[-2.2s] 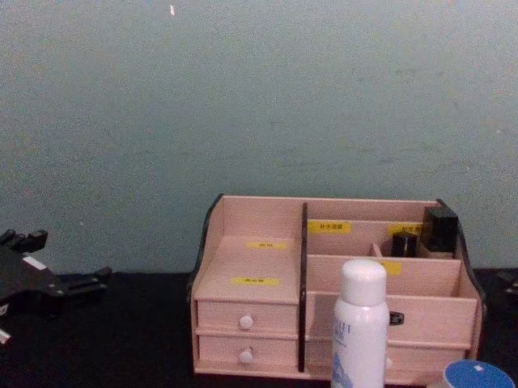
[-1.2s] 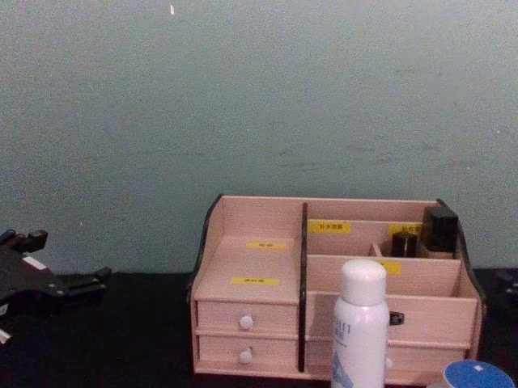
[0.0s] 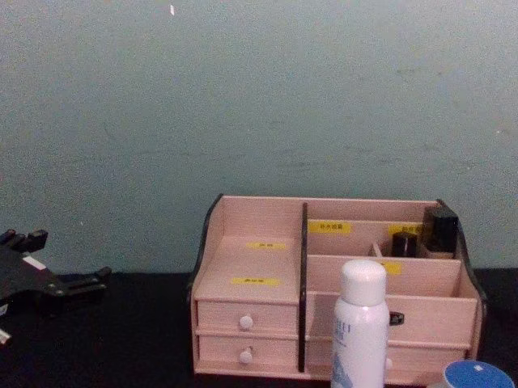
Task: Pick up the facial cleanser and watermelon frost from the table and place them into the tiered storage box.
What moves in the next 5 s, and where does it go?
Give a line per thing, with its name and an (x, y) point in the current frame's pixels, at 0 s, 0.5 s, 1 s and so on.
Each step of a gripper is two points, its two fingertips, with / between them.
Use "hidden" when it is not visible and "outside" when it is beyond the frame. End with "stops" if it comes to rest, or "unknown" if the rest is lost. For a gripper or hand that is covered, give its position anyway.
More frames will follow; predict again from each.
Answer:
right gripper: outside (514, 260)/(516, 221) (461, 339)/(503, 273) (420, 366)/(457, 302) (382, 363)/(418, 309) (358, 355)/(395, 307) (344, 354)/(383, 307) (331, 353)/(371, 306) (329, 355)/(369, 309) (330, 356)/(369, 313) (333, 350)/(367, 317)

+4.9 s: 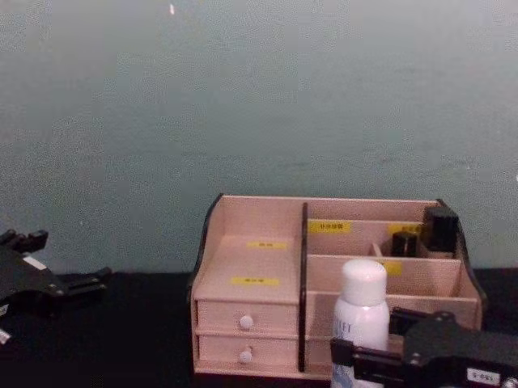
white spray bottle: (360, 344) (361, 343) (370, 321) (379, 246) (376, 195) (367, 177) (362, 179) (358, 186) (354, 204) (351, 217) (350, 224)
right gripper: (333, 351)/(367, 317) (334, 348)/(367, 318) (343, 326)/(376, 297) (353, 246)/(387, 226) (352, 192)/(384, 178) (343, 174)/(374, 162) (338, 177)/(369, 165) (335, 184)/(366, 172) (330, 202)/(361, 189) (328, 216)/(358, 202) (326, 224)/(357, 209)

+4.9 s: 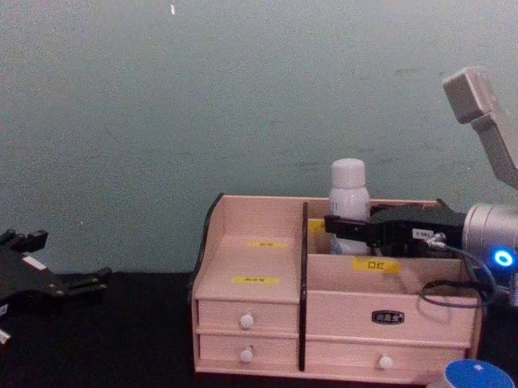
right gripper: (326, 224)/(357, 209) (325, 224)/(358, 209) (323, 224)/(365, 204) (331, 211)/(376, 194) (363, 206)/(405, 187) (404, 260)/(441, 230) (444, 330)/(479, 293) (460, 376)/(495, 334) (465, 386)/(501, 354) (468, 386)/(504, 361) (466, 386)/(503, 361)

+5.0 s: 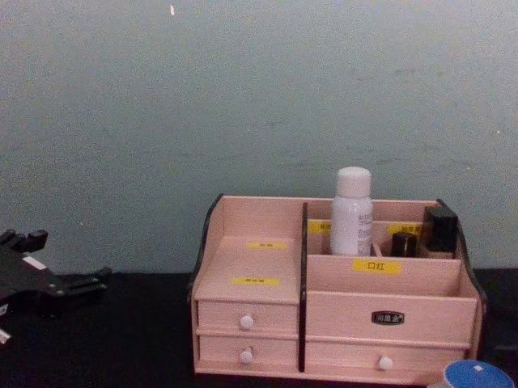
right gripper: (466, 386)/(503, 361) (460, 386)/(498, 348) (453, 386)/(491, 356) (447, 386)/(485, 360) (441, 386)/(479, 361) (439, 386)/(478, 362) (439, 386)/(478, 364) (442, 386)/(477, 366) (447, 386)/(476, 370) stops

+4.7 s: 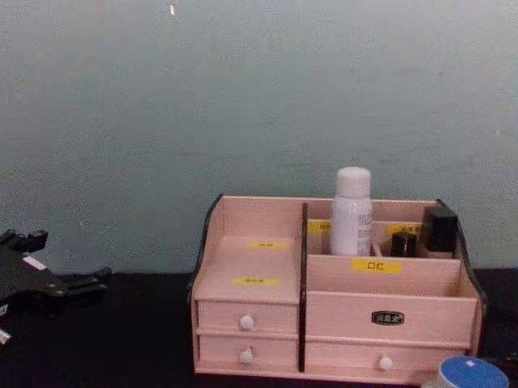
clear jar with blue lid: (465, 386) (465, 386) (456, 385) (442, 380) (384, 329) (337, 279) (301, 245) (278, 234) (261, 231) (262, 242) (263, 247)
right gripper: (448, 386)/(475, 371) (449, 386)/(476, 372) (442, 384)/(469, 360) (430, 377)/(457, 339) (370, 326)/(401, 290) (321, 272)/(352, 244) (283, 236)/(314, 214) (258, 225)/(290, 206) (240, 223)/(274, 205) (242, 232)/(274, 214) (244, 238)/(275, 219)

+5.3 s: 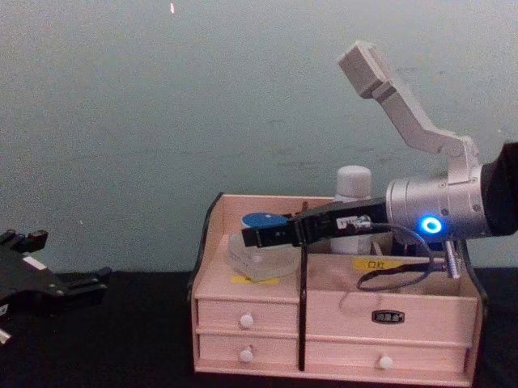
right gripper: (244, 238)/(275, 219) (245, 231)/(281, 211) (246, 223)/(286, 204) (260, 215)/(302, 193) (344, 240)/(381, 212) (427, 259)/(461, 229) outside outside outside outside outside

